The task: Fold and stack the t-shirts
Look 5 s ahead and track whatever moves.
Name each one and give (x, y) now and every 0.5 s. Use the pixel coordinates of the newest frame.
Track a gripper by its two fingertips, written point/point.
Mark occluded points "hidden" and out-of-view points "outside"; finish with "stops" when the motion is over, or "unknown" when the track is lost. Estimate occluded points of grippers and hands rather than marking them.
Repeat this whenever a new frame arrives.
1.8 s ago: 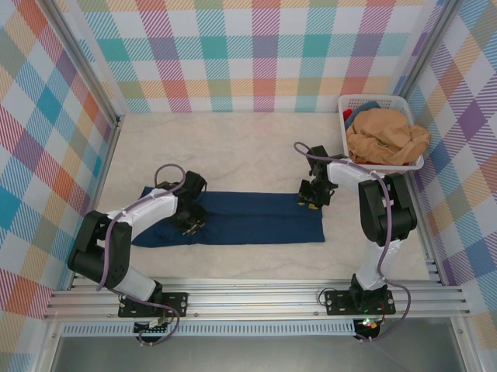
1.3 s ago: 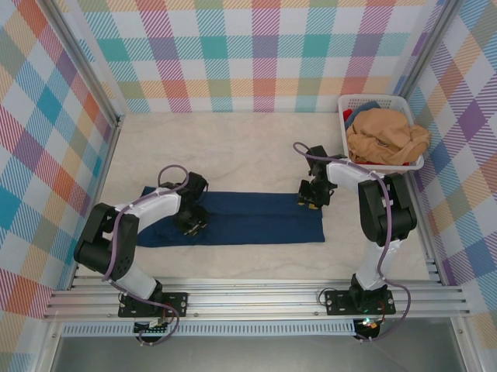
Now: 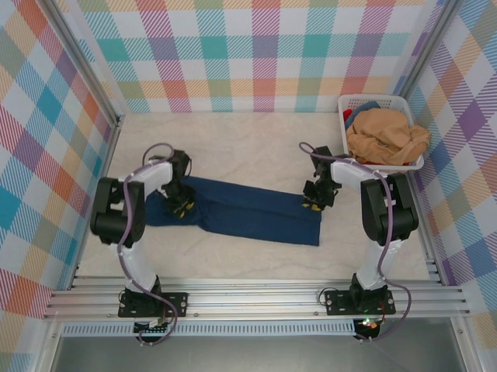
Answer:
navy t-shirt with cartoon print: (227, 209) (238, 200) (245, 194) stops
robot's left gripper: (182, 215)/(188, 209) (193, 150)/(200, 146) (202, 169)/(207, 166) (205, 176)/(211, 172) (206, 174)/(208, 172) (207, 175)/(212, 173) (211, 180)/(211, 180) (211, 176)/(211, 176) (198, 189)/(209, 184) (167, 166)/(173, 160) (171, 171)/(179, 164)
robot's right gripper: (306, 207)/(312, 209) (287, 239)/(294, 242) (282, 209)/(290, 212) (282, 215)/(289, 218) stops

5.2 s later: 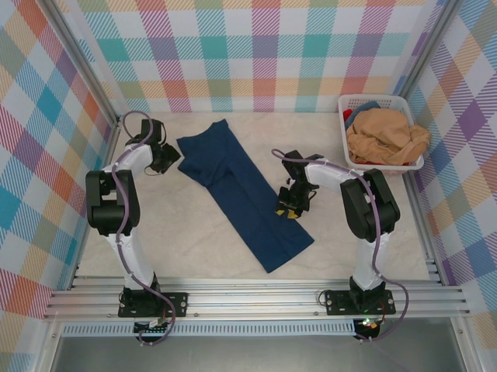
robot's left gripper: (168, 166)/(175, 159) (176, 169)/(181, 165) (176, 163)/(176, 163) (175, 159)/(175, 159) (183, 140)/(183, 140) (187, 147)/(187, 147) (181, 142)/(181, 142) (174, 153)/(181, 146) (200, 176)/(202, 171) (211, 156)/(214, 152) (229, 147)/(232, 142)
robot's right gripper: (280, 214)/(288, 216) (280, 214)/(288, 217) (280, 214)/(288, 217) (280, 214)/(288, 217) (280, 214)/(288, 217) (280, 214)/(288, 217) (280, 214)/(288, 217) (282, 207)/(292, 210) (279, 202)/(284, 204) (280, 205)/(284, 206) (275, 210)/(277, 211)

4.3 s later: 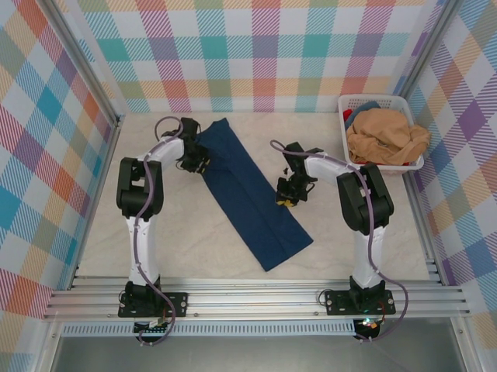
navy t-shirt with cartoon print: (245, 192) (244, 192) (243, 193) (242, 193) (242, 193) (242, 193) (242, 193) (242, 192) (242, 192) (241, 188) (241, 180)
robot's left gripper: (203, 169)/(206, 165) (225, 146)/(229, 141) (225, 153)/(229, 149) (212, 157)/(221, 148) (198, 214)/(211, 206) (202, 266)/(216, 259) (213, 264)/(220, 261) (215, 260)/(215, 260) (212, 257)/(212, 257) (212, 248)/(212, 248) (212, 228)/(212, 228)
robot's right gripper: (279, 204)/(283, 206) (279, 206)/(282, 207) (264, 226)/(266, 227) (268, 224)/(276, 227) (275, 253)/(286, 258) (266, 262)/(276, 267) (268, 264)/(275, 267) (267, 263)/(269, 264) (264, 258)/(264, 258) (266, 259)/(266, 259) (261, 226)/(261, 226)

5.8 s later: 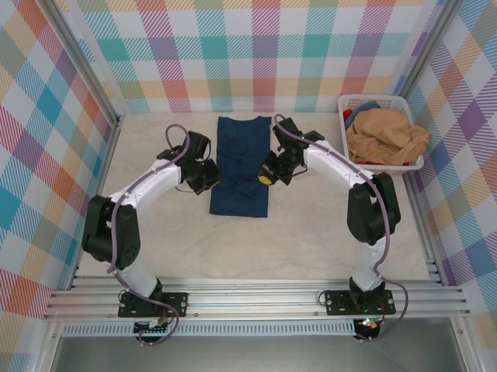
navy t-shirt with cartoon print: (241, 167) (242, 165) (242, 162) (242, 160) (242, 160) (242, 160) (244, 162) (247, 176) (249, 192) (249, 191) (249, 183)
robot's left gripper: (215, 182)/(215, 182) (216, 166)/(217, 166) (223, 155)/(227, 152) (205, 168)/(214, 161) (208, 204)/(217, 197) (209, 204)/(216, 199) (218, 198)/(218, 198) (221, 210)/(221, 210) (220, 238)/(220, 238) (219, 197)/(219, 197) (220, 169)/(220, 169)
robot's right gripper: (263, 180)/(263, 180) (265, 169)/(265, 169) (266, 159)/(267, 160) (270, 166)/(280, 174) (263, 193)/(271, 200) (259, 196)/(265, 200) (262, 198)/(263, 198) (269, 208)/(269, 208) (280, 237)/(280, 237) (275, 201)/(275, 201) (273, 170)/(273, 170)

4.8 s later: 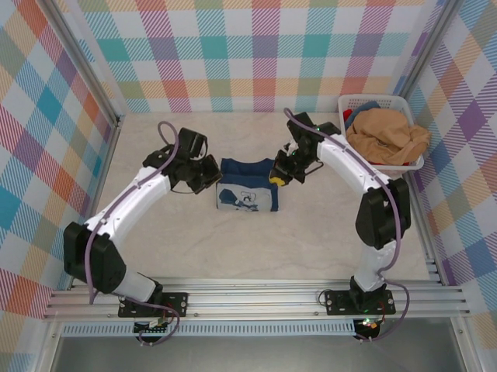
navy t-shirt with cartoon print: (248, 185) (250, 181) (248, 176) (247, 172) (241, 171) (234, 171) stops
robot's left gripper: (217, 178)/(217, 178) (226, 154)/(226, 154) (221, 151)/(221, 151) (216, 153)/(216, 153) (210, 153)/(210, 153) (189, 171)/(199, 159) (195, 166)/(204, 156) (199, 174)/(207, 167) (209, 154)/(212, 151) (205, 153)/(217, 144) (195, 169)/(204, 161)
robot's right gripper: (273, 182)/(273, 182) (275, 162)/(275, 162) (271, 150)/(271, 150) (267, 148)/(267, 148) (260, 144)/(260, 144) (252, 136)/(260, 146) (258, 149)/(265, 155) (256, 156)/(264, 161) (257, 168)/(262, 172) (259, 175)/(264, 179) (260, 160)/(267, 165)

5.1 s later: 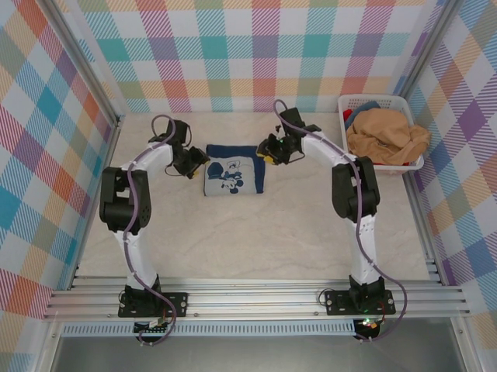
robot's left gripper: (198, 172)/(206, 163) (201, 161)/(210, 152) (203, 154)/(209, 149) (208, 150)/(208, 150) (210, 137)/(210, 137) (215, 135)/(215, 135) (217, 142)/(222, 137) (201, 152)/(211, 145) (224, 169)/(230, 162) (237, 169)/(244, 160) (241, 164)/(249, 159)
robot's right gripper: (259, 155)/(264, 159) (255, 155)/(262, 159) (250, 145)/(255, 149) (252, 148)/(252, 148) (257, 142)/(257, 142) (265, 147)/(265, 147) (268, 151)/(268, 151) (272, 152)/(278, 157) (260, 153)/(261, 154) (262, 159)/(269, 164) (275, 157)/(282, 163)

